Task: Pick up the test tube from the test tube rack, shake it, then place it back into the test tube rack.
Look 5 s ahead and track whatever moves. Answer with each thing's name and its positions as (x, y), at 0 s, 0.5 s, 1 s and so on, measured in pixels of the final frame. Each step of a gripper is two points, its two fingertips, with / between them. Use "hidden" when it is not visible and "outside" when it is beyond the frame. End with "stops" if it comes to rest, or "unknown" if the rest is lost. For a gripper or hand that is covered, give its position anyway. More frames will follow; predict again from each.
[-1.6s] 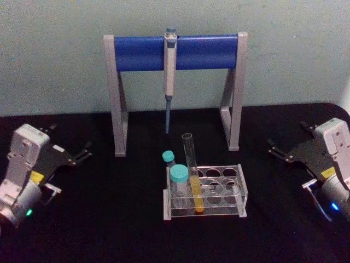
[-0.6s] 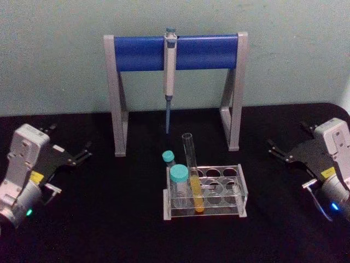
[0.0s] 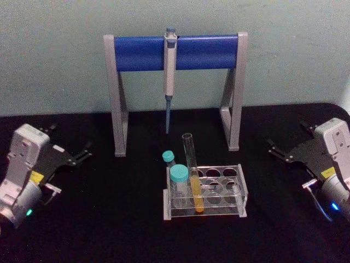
robot's right gripper: (271, 140)/(303, 123) (271, 140)/(303, 123) (271, 140)/(303, 123) (255, 150)/(285, 131) (231, 159)/(258, 139) (203, 166)/(228, 143) (184, 166)/(208, 143) (178, 163)/(202, 141) (178, 163)/(201, 141) (182, 158)/(197, 144) (188, 154)/(193, 149)

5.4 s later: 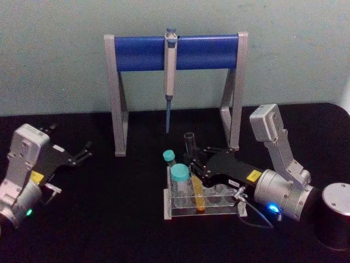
glass test tube with orange liquid: (195, 172) (197, 171) (200, 166) (203, 149) (206, 129) (210, 118) (219, 120) (213, 137) (219, 132) (224, 127) (224, 123)
robot's right gripper: (188, 154)/(193, 149) (189, 153)/(195, 148) (198, 151)/(204, 145) (201, 131)/(208, 125) (206, 111)/(212, 106) (205, 101)/(212, 96) (222, 102)/(228, 97) (204, 119)/(210, 114) (207, 101)/(213, 96) (222, 105)/(229, 101) (205, 120)/(211, 114)

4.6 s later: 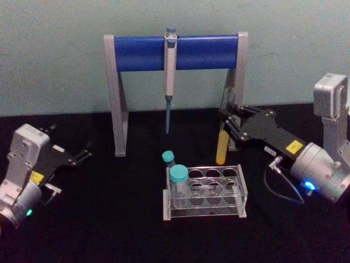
glass test tube with orange liquid: (225, 126) (224, 122) (222, 119) (217, 118) (209, 122) (207, 121) (211, 117) (210, 129) (207, 143) (203, 150) (201, 156)
robot's right gripper: (223, 109)/(229, 104) (202, 116)/(208, 111) (210, 101)/(217, 96) (225, 106)/(232, 101) (205, 116)/(212, 111) (209, 100)/(216, 95) (211, 100)/(217, 95) (209, 108)/(216, 102) (204, 126)/(210, 121) (201, 132)/(207, 127) (198, 138)/(204, 133)

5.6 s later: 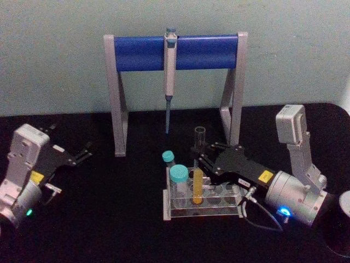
glass test tube with orange liquid: (199, 165) (197, 172) stops
robot's right gripper: (195, 148)/(200, 143) (192, 156)/(198, 151) (192, 158)/(198, 153) (190, 159)/(199, 152) (184, 164)/(203, 147) (182, 166)/(206, 145) (186, 148)/(210, 125) (222, 110)/(253, 91) (248, 132)/(281, 120) (253, 155)/(285, 147) (253, 163)/(284, 155)

